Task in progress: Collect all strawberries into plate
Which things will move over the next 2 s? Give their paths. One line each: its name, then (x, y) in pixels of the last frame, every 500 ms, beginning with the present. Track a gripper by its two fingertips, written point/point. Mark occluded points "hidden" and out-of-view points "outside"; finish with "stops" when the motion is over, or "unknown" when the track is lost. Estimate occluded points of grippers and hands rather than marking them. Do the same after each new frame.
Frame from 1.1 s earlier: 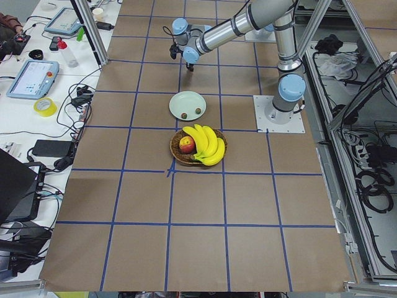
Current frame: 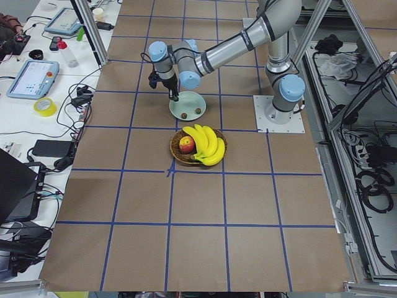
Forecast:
red strawberry: (176, 99) (179, 104) stops
robot's left gripper: (177, 101)/(177, 96) (181, 105)/(180, 99) (178, 100)/(176, 87) (171, 75)/(169, 61) (177, 51)/(177, 38)

